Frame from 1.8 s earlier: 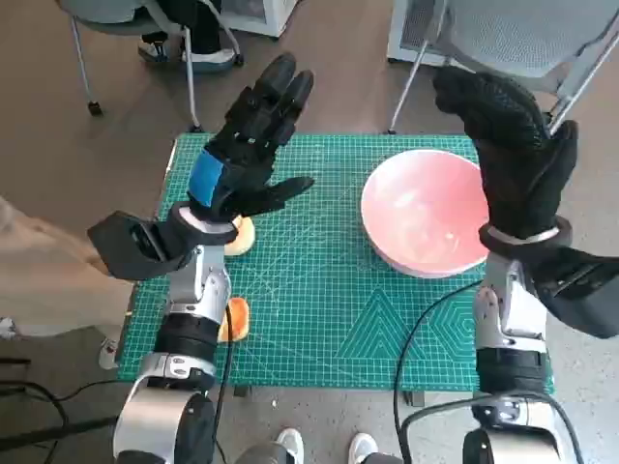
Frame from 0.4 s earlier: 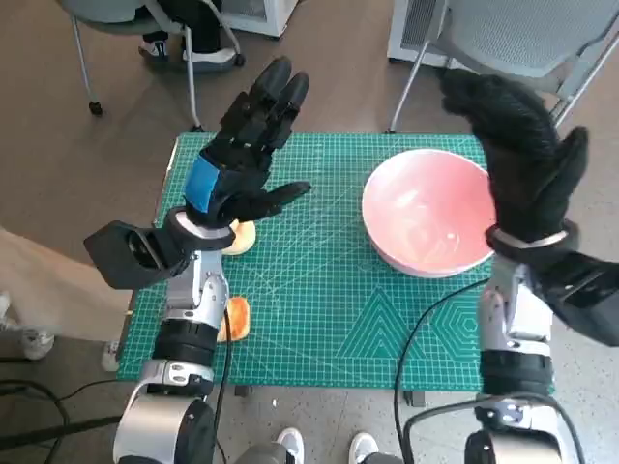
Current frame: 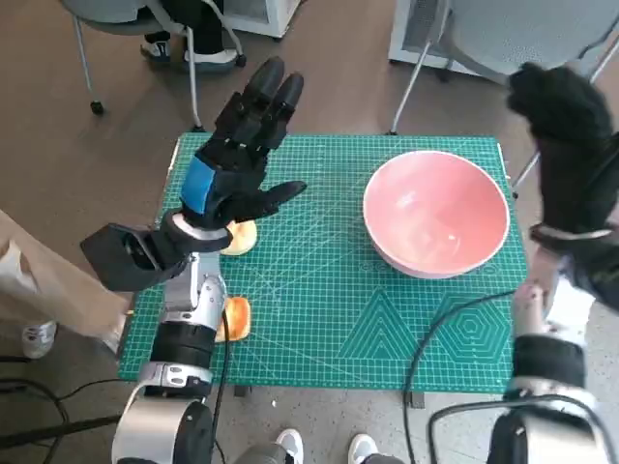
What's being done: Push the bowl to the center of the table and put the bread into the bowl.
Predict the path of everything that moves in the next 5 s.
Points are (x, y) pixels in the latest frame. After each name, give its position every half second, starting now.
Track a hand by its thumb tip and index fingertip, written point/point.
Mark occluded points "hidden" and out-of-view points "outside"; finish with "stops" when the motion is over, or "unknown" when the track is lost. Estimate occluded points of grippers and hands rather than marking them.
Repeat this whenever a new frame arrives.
pink bowl: (435, 214) (435, 214) (435, 214) (435, 214) (435, 214) (435, 214) (428, 214) (420, 214) (411, 215) (395, 216) (380, 218)
right robot hand: (617, 130)/(524, 72) (617, 114)/(602, 66) (617, 130)/(594, 96) (617, 150)/(581, 132) (617, 164)/(575, 154) (616, 168)/(567, 161) (593, 168)/(546, 163) (566, 168)/(521, 165) (538, 167)/(496, 167) (512, 166)/(473, 168) (491, 164)/(453, 167)

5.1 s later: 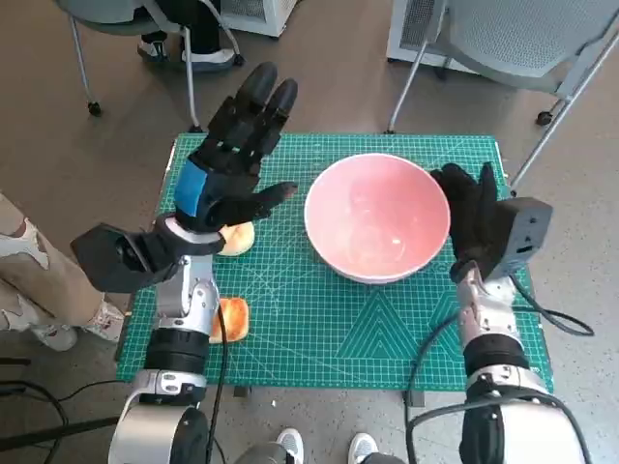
pink bowl: (377, 218) (367, 220) (360, 221) stops
left robot hand: (295, 186)/(290, 82) (294, 186)/(288, 82) (292, 186)/(286, 83) (292, 187)/(285, 86) (289, 191)/(283, 89) (285, 194)/(276, 91) (280, 197)/(270, 93) (287, 200)/(277, 97) (261, 234)/(252, 118) (213, 294)/(226, 174) (199, 335)/(225, 227)
right robot hand: (487, 163)/(450, 166) (475, 162)/(439, 165) (466, 162)/(430, 165) (463, 162)/(427, 166) (477, 161)/(434, 159) (527, 162)/(453, 137) (576, 163)/(472, 115) (562, 174)/(445, 122) (563, 171)/(446, 120) (555, 172)/(439, 123) (554, 169)/(438, 122)

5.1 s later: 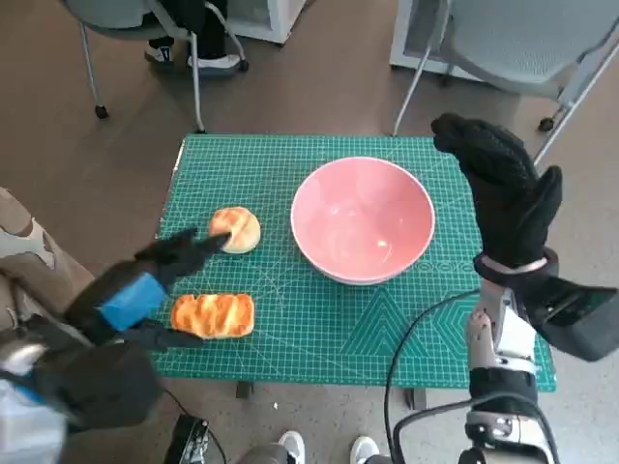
long ridged bread loaf: (207, 319) (207, 319) (207, 319) (207, 319) (207, 319) (207, 309) (204, 321) (209, 318) (216, 266) (255, 189) (311, 174)
left robot hand: (201, 341)/(228, 237) (201, 350)/(246, 260) (198, 349)/(247, 262) (201, 346)/(248, 264) (203, 341)/(246, 275) (206, 331)/(244, 282) (205, 343)/(245, 299) (210, 341)/(251, 296) (225, 295)/(262, 244) (263, 222)/(305, 163) (313, 204)/(362, 148)

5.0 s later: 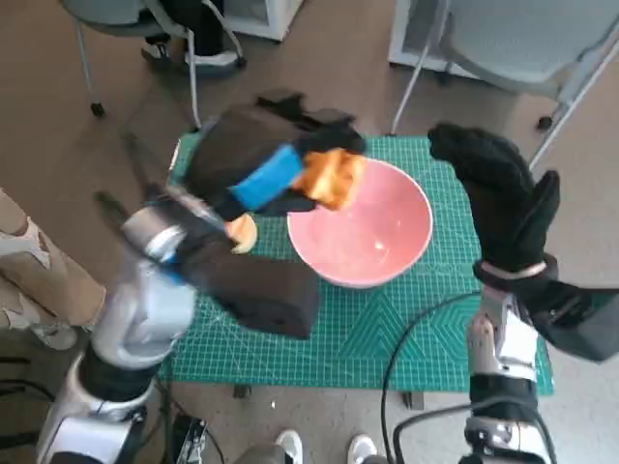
long ridged bread loaf: (311, 174) (359, 171) (376, 185) (371, 218) (368, 231) stops
left robot hand: (313, 204)/(362, 148) (357, 198)/(408, 149) (372, 203)/(424, 153) (366, 211)/(421, 150) (359, 209)/(417, 131) (300, 205)/(345, 103) (256, 210)/(289, 106) (244, 218)/(274, 128) (233, 226)/(259, 149) (230, 235)/(254, 164) (230, 244)/(250, 176)
right robot hand: (552, 173)/(435, 131) (561, 175)/(444, 131) (561, 179)/(446, 135) (562, 180)/(447, 135) (556, 178)/(443, 135) (554, 177)/(440, 133) (551, 175)/(436, 132) (543, 172)/(430, 132) (535, 170)/(424, 132) (542, 170)/(429, 132) (553, 171)/(437, 131)

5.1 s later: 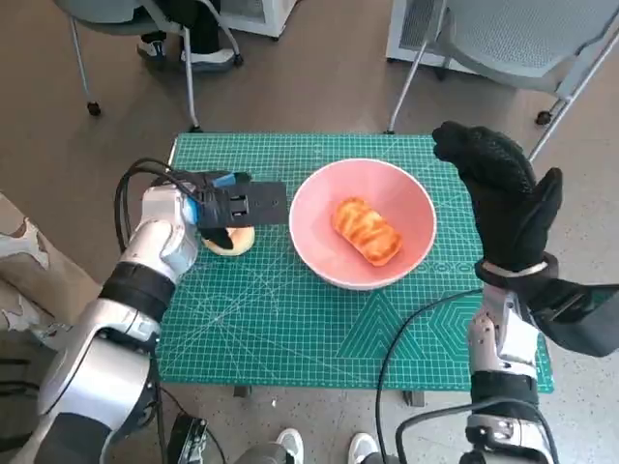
round bread bun: (230, 231) (230, 231) (230, 231) (230, 229) (230, 225) (235, 209) (244, 183) (263, 165) (300, 159) (345, 184) (358, 195)
left robot hand: (230, 246)/(250, 179) (229, 254)/(249, 190) (228, 261)/(249, 199) (230, 257)/(249, 200) (232, 247)/(247, 199) (236, 232)/(253, 184) (243, 207)/(264, 162) (260, 191)/(287, 143) (292, 189)/(329, 132) (334, 210)/(374, 158) (343, 221)/(391, 170)

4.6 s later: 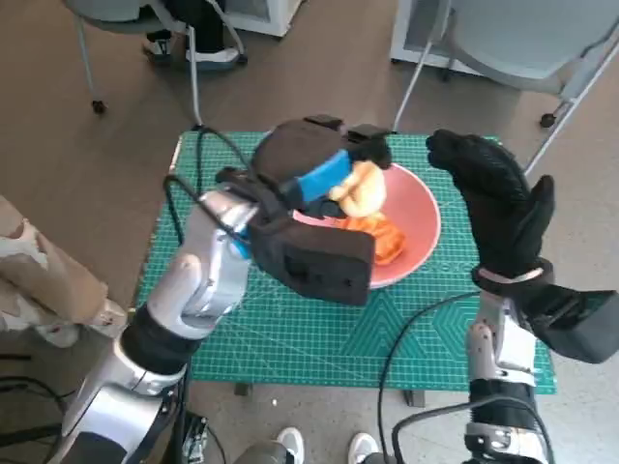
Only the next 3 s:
round bread bun: (356, 188) (359, 196) (361, 204) hidden (330, 243) stops
left robot hand: (343, 214)/(387, 163) (343, 222)/(392, 171) (344, 230)/(397, 175) (348, 230)/(402, 152) (353, 222)/(404, 118) (325, 213)/(356, 99) (297, 205)/(308, 81)
right robot hand: (546, 178)/(433, 139) (551, 180)/(436, 140) (554, 182)/(439, 140) (547, 181)/(434, 140) (545, 180)/(431, 138) (539, 160)/(419, 118) (533, 140)/(407, 97)

